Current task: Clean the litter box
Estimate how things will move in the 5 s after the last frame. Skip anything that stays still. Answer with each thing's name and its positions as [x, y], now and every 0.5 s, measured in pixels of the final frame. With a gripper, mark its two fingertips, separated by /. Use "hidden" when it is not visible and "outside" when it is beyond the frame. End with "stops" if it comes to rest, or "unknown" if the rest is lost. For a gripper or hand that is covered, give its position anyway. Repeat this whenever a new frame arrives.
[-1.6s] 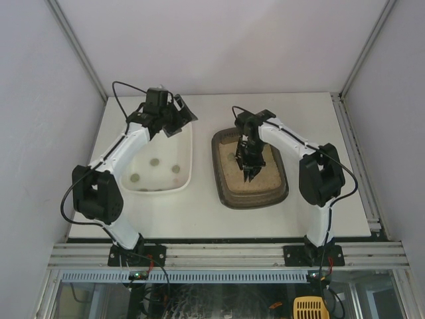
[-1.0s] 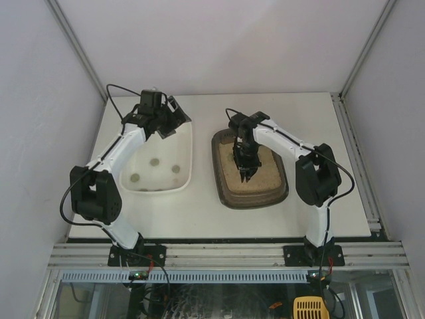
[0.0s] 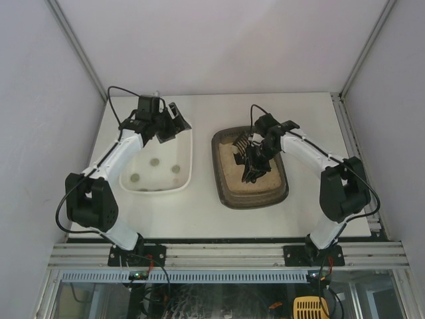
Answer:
black slotted scoop: [243, 152] [247, 157] [251, 162] [255, 167] [225, 149] [194, 130] [180, 140] [182, 147] [249, 157] [265, 165] [264, 162]
grey-green clump: hidden hidden hidden [248, 163] [218, 150] [187, 136] hidden hidden [185, 172] stops
robot's left gripper: [175, 136]/[190, 127] [168, 138]/[184, 133] [164, 138]/[180, 134] [164, 139]/[181, 135] [157, 140]/[175, 137] [127, 131]/[145, 126] [101, 142]/[119, 134] [109, 143]/[125, 136] [177, 116]/[196, 119] [210, 127]/[228, 127] [205, 131]/[223, 125]
robot's right gripper: [244, 181]/[246, 181] [245, 190]/[246, 190] [243, 193]/[244, 194] [243, 194]/[244, 195] [237, 191]/[238, 191] [194, 166]/[196, 166] [195, 176]/[196, 175] [195, 166]/[197, 164] [251, 180]/[253, 179] [270, 188]/[272, 188] [270, 185]/[272, 185]

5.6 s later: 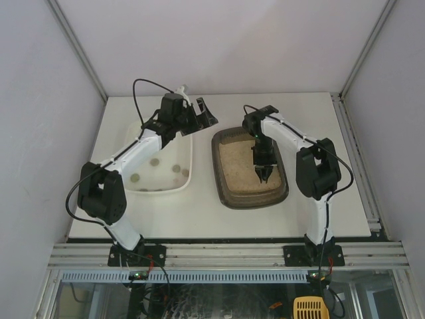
brown litter box: [250, 167] [250, 167] [249, 167] [248, 167] [248, 167] [248, 167] [248, 167] [247, 167] [245, 166] [243, 164] [241, 163]
black slotted scoop: [263, 158] [259, 157] [257, 157] [249, 158] [249, 158] [250, 161] [245, 159] [239, 159] [233, 158] [231, 158] [228, 158]
robot's left gripper: [199, 127]/[216, 121] [198, 127]/[215, 120] [195, 129]/[212, 122] [195, 129]/[212, 121] [194, 131]/[212, 123] [190, 132]/[208, 127] [187, 140]/[206, 136] [191, 144]/[209, 139] [192, 146]/[209, 141] stops
robot's right gripper: [265, 182]/[267, 182] [258, 181]/[260, 181] [253, 181]/[254, 181] [247, 183]/[249, 183] [250, 184]/[252, 184] [257, 187]/[259, 186] [249, 183]/[250, 183] [242, 185]/[244, 185] [233, 186]/[235, 186] [226, 185]/[227, 185] [222, 186]/[224, 187]

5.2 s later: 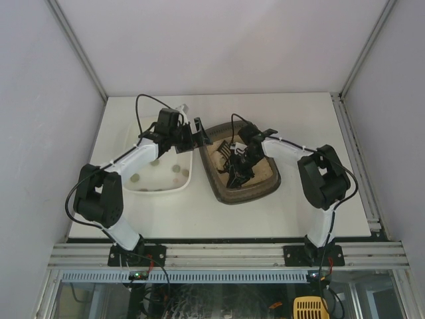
black slotted scoop: [227, 158] [233, 157] [238, 156] [243, 158] [246, 166] [246, 165] [241, 160] [241, 160] [233, 152] [209, 142] [180, 141]
grey-green clump: [218, 156] [224, 154] [230, 152] [236, 153] [239, 162] [238, 163] [233, 160] [231, 160] [225, 154] [203, 146] [186, 140]
robot's left gripper: [194, 148]/[211, 143] [194, 148]/[212, 143] [177, 137]/[195, 133] [150, 140]/[172, 137] [133, 142]/[158, 142] [129, 139]/[154, 139] [130, 139]/[155, 139] [131, 140]/[156, 140] [132, 140]/[157, 140] [132, 140]/[156, 141] [116, 141]/[136, 134]
robot's right gripper: [228, 188]/[230, 188] [235, 186]/[236, 186] [237, 185]/[239, 186] [230, 187]/[231, 187] [234, 195]/[235, 195] [231, 192]/[232, 192] [230, 188]/[230, 189] [227, 186]/[228, 187] [230, 184]/[231, 185] [216, 169]/[218, 170] [189, 173]/[190, 172]

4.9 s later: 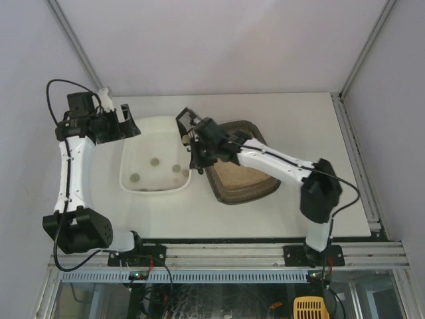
brown litter box: [239, 162] [239, 162] [239, 162] [239, 162] [239, 162] [239, 164] [241, 170] [243, 177] [250, 184] stops
black slotted scoop: [191, 134] [169, 152] [171, 156] [215, 142] [242, 158] [255, 164] [250, 171] [246, 177] [244, 172] [243, 177] [243, 179]
grey-green clump: [186, 140] hidden hidden [166, 189] stops
grey-green clump: hidden [242, 152] [242, 152] hidden hidden [242, 153] [240, 158] [238, 163] hidden hidden hidden
robot's left gripper: [118, 137]/[140, 132] [112, 144]/[130, 134] [113, 138]/[131, 128] [151, 115]/[171, 114] [210, 113]/[227, 114] [221, 125]/[236, 126] [211, 138]/[227, 139] [209, 149]/[225, 148] [213, 157]/[230, 154] [220, 122]/[235, 117] [241, 141]/[252, 138]
robot's right gripper: [192, 168]/[193, 167] [188, 178]/[189, 176] [198, 171]/[199, 169] [225, 173]/[227, 173] [237, 190]/[238, 190] [242, 194]/[244, 195] [235, 203]/[236, 205] [234, 195]/[235, 197] [228, 181]/[228, 183] [222, 185]/[222, 187] [223, 183]/[223, 185]

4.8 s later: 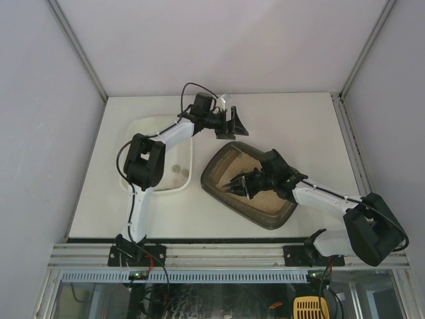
black slotted scoop: [243, 181] [242, 175] [242, 172] [241, 167] [242, 166] [245, 169] [247, 171] [251, 173] [254, 172] [257, 172] [261, 171]
grey-green clump: hidden hidden hidden hidden hidden [238, 158] [238, 158] [243, 159] [246, 158] [250, 159] [253, 160]
robot's left gripper: [236, 138]/[247, 134] [241, 141]/[251, 138] [241, 141]/[251, 138] [236, 138]/[247, 135] [232, 137]/[241, 132] [231, 138]/[240, 132] [230, 138]/[240, 133] [228, 140]/[239, 136] [223, 142]/[235, 137] [211, 144]/[224, 142] [195, 153]/[209, 158]
robot's right gripper: [223, 188]/[223, 190] [222, 178]/[222, 180] [222, 175]/[223, 177] [220, 174]/[220, 175] [221, 177]/[221, 179] [227, 188]/[228, 189] [231, 192]/[231, 193] [236, 195]/[237, 196] [241, 199]/[242, 200] [241, 199]/[242, 200] [248, 199]/[249, 199]

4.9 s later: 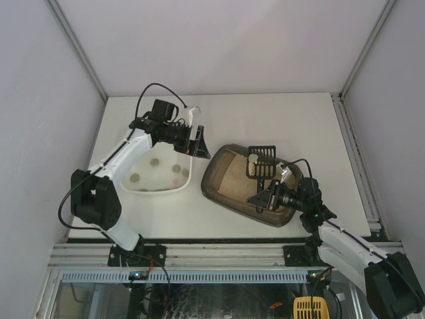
black slotted scoop: [261, 171] [261, 172] [264, 172] [264, 171] [263, 169] [235, 156] [186, 133] [165, 163] [172, 162] [220, 164] [247, 173]
grey-green clump: [253, 158] [252, 174] [254, 174] [254, 172] [254, 170] [228, 158] [181, 139] hidden hidden hidden [181, 183]
robot's left gripper: [196, 153]/[210, 157] [191, 162]/[206, 166] [191, 163]/[205, 167] [191, 164]/[205, 168] [190, 166]/[205, 170] [168, 139]/[186, 143] [95, 129]/[116, 117] [86, 146]/[109, 133] [89, 146]/[111, 132] [101, 144]/[120, 131] [108, 143]/[126, 129]
robot's right gripper: [247, 199]/[248, 199] [249, 201]/[249, 201] [250, 202]/[251, 202] [250, 201]/[250, 202] [247, 199]/[248, 199] [247, 197]/[247, 197] [186, 169]/[187, 169] [190, 182]/[192, 181] [204, 177]/[205, 175] [268, 172]/[270, 170] [270, 198]/[271, 196]

